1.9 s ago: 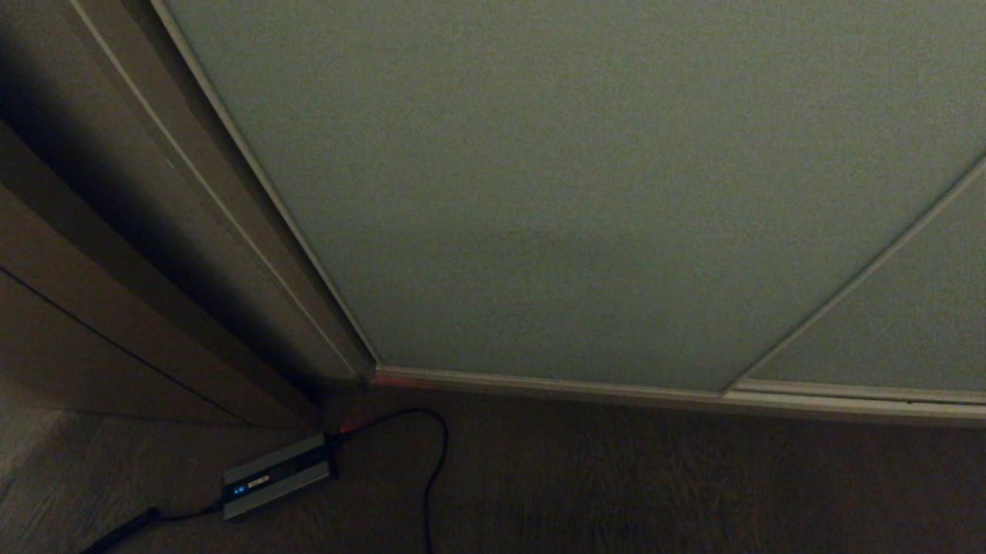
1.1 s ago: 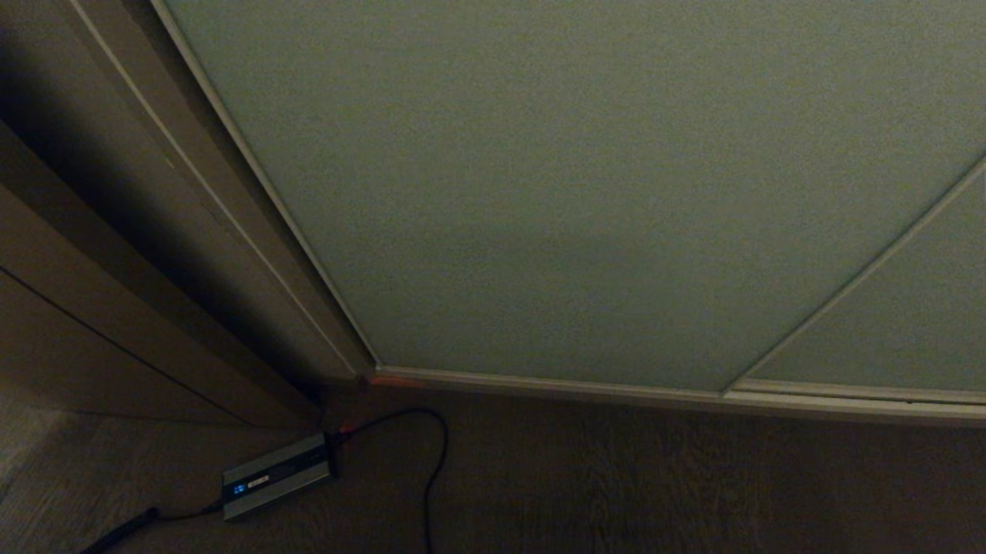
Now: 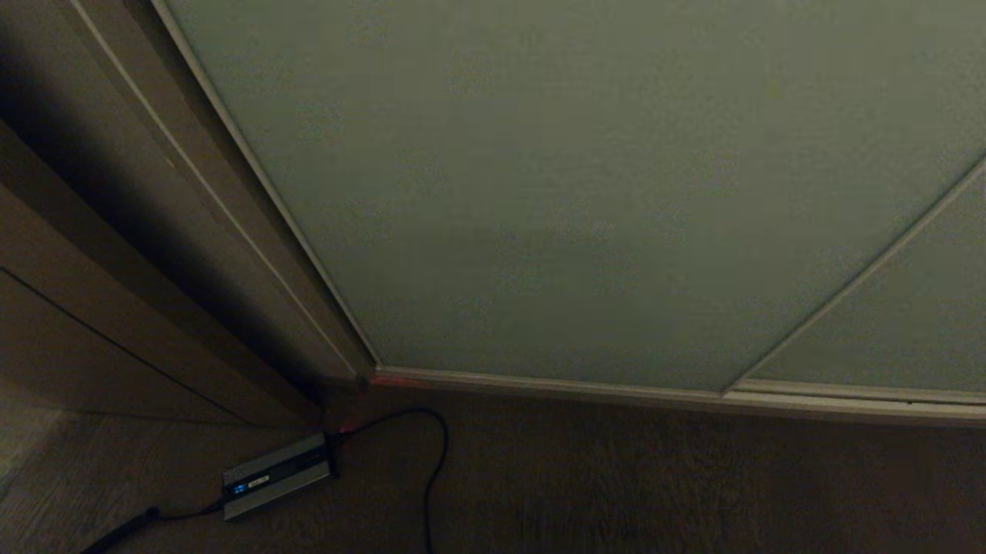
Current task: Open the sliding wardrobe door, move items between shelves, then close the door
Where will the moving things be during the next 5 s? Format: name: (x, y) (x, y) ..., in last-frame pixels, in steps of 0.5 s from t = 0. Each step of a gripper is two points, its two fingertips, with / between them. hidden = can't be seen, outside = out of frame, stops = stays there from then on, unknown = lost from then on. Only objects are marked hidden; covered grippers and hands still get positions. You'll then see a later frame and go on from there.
pale green sliding wardrobe door: (582, 169) (582, 169) (582, 169) (582, 169) (582, 169) (587, 170) (612, 173) (649, 180) (695, 190) (746, 197) (784, 202)
black robot gripper with pale fingers: outside outside outside outside outside (167, 3)/(148, 1) (202, 7)/(183, 4) (273, 11)/(253, 8) (386, 33)/(369, 31) (482, 49)/(464, 45) outside

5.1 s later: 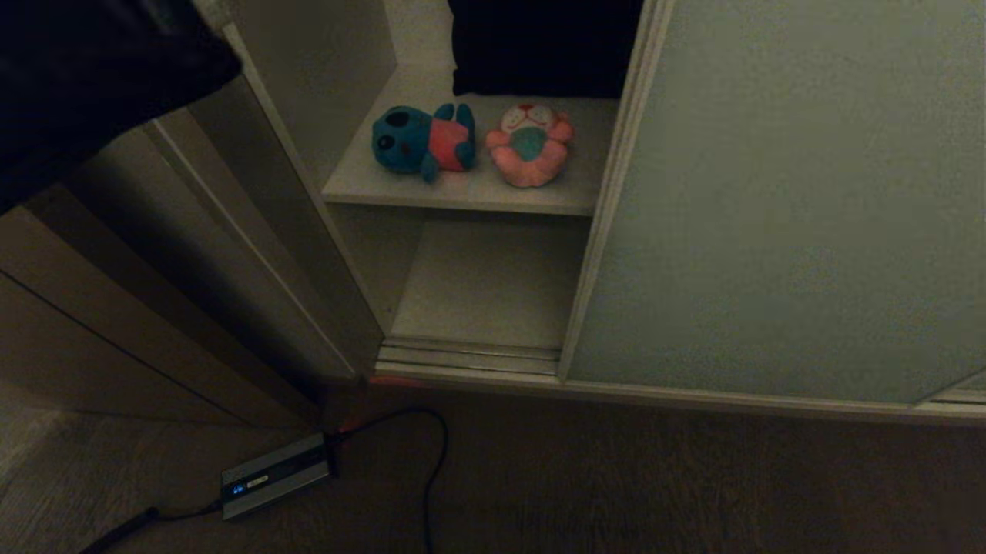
pale green sliding wardrobe door: (789, 203) (823, 216) (854, 232) (872, 249) (883, 264) (891, 298) (899, 339) stops
blue koala plush with pink shirt: (424, 142) (424, 142) (424, 142) (424, 142) (424, 142) (422, 154) (419, 170) stops
black robot gripper with pale fingers: outside outside outside outside outside outside outside outside outside (236, 140)/(226, 126) (334, 182)/(324, 168)

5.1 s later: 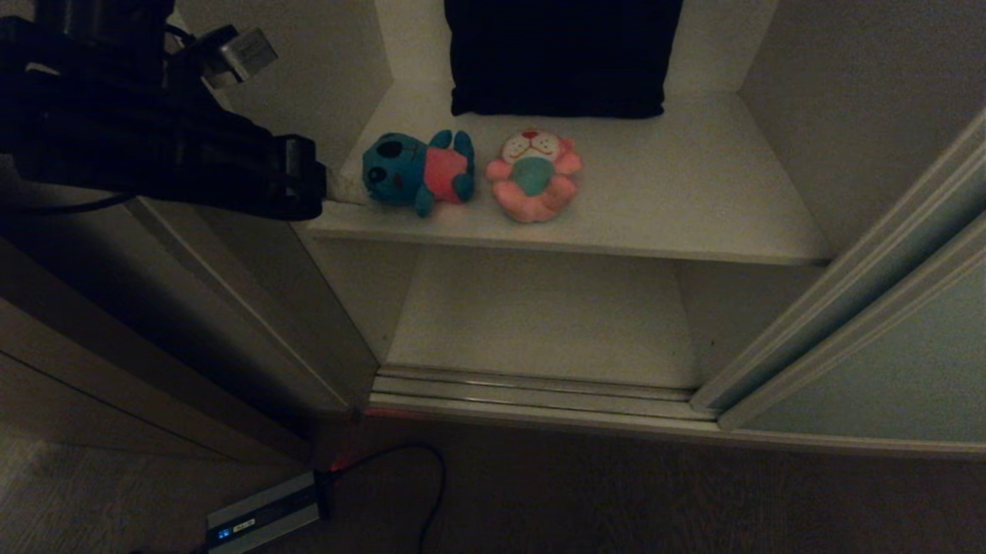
blue koala plush with pink shirt: (419, 172) (419, 172) (419, 172) (420, 169) (422, 164) (424, 160) (428, 160) (429, 139) (403, 92) (289, 82) (131, 168)
black robot gripper with pale fingers: (367, 195)/(356, 182) (423, 201)/(397, 158) (447, 192)/(401, 141) (458, 183)/(401, 135) (465, 177)/(402, 133) (450, 172)/(409, 138) (438, 164)/(416, 142) (440, 146)/(417, 120) (415, 106)/(392, 71) (284, 107)/(263, 61) (79, 221)/(65, 152)

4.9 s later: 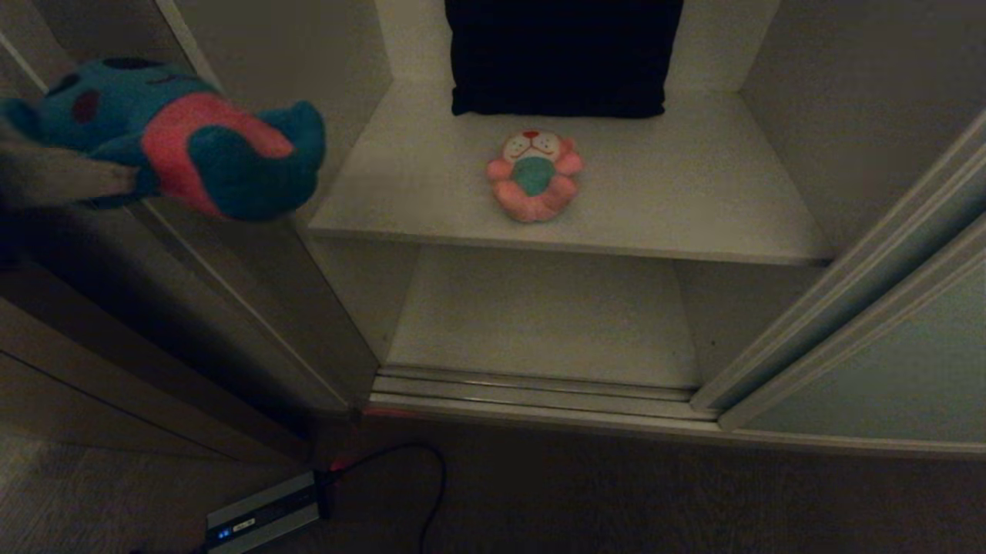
pale green sliding wardrobe door: (901, 346) (901, 346) (901, 346) (901, 346) (900, 339) (897, 320) (894, 302) (897, 300) (901, 299) (905, 293) (909, 287)
blue koala plush with pink shirt: (173, 140) (67, 298) (50, 450) (78, 505) (98, 537) (105, 534) (111, 531) (117, 537) (123, 543) (139, 547) (159, 548)
black robot gripper with pale fingers: (136, 180)/(117, 120) (22, 262)/(12, 185) outside outside outside outside outside outside outside outside outside

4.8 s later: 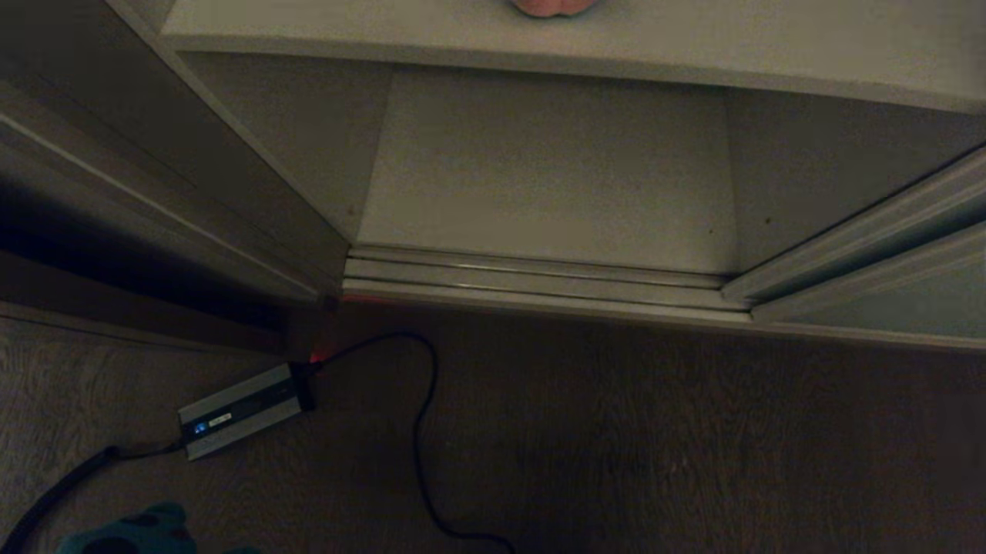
blue koala plush with pink shirt: (149, 548) (173, 548) (237, 483) (339, 365) (405, 265) (424, 192) (432, 174) (435, 178) (427, 170) (430, 183) (430, 183)
black robot gripper with pale fingers: outside outside (203, 537)/(188, 489) (311, 405)/(297, 364) (395, 289)/(380, 255) (424, 214)/(403, 183) (434, 194)/(412, 164) (440, 196)/(413, 166) (444, 182)/(394, 149) (440, 175)/(379, 142) (402, 208)/(339, 171)

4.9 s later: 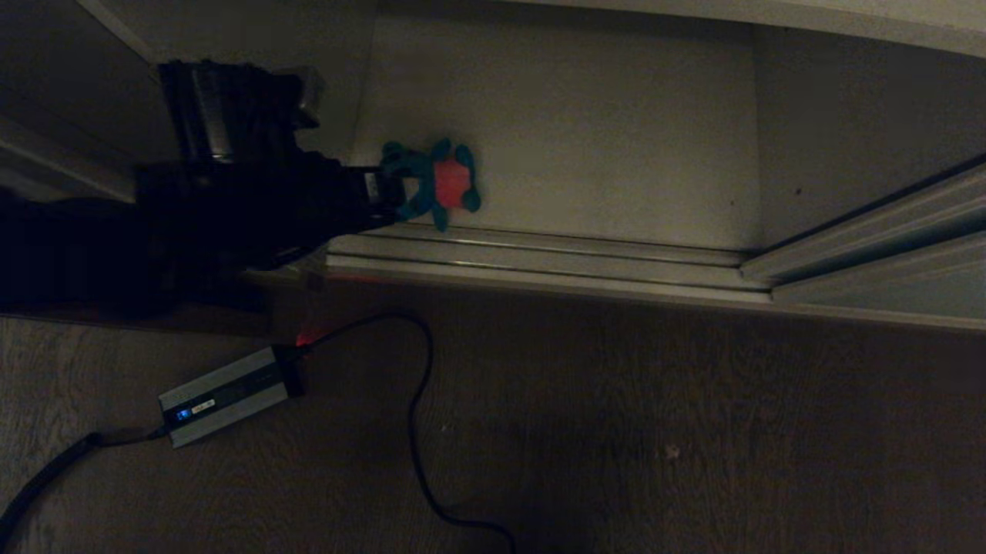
pale green sliding wardrobe door: (910, 282) (910, 282) (910, 282) (910, 282) (910, 282) (910, 282) (907, 288) (905, 294) (900, 297) (897, 300) (894, 303)
blue koala plush with pink shirt: (430, 183) (430, 183) (430, 183) (430, 183) (430, 183) (431, 187) (436, 209) (442, 238) (446, 266) (451, 293) (454, 309)
black robot gripper with pale fingers: (419, 185)/(357, 151) (292, 356)/(222, 304) (165, 528)/(86, 457) (18, 532)/(0, 500) outside outside outside outside outside outside outside

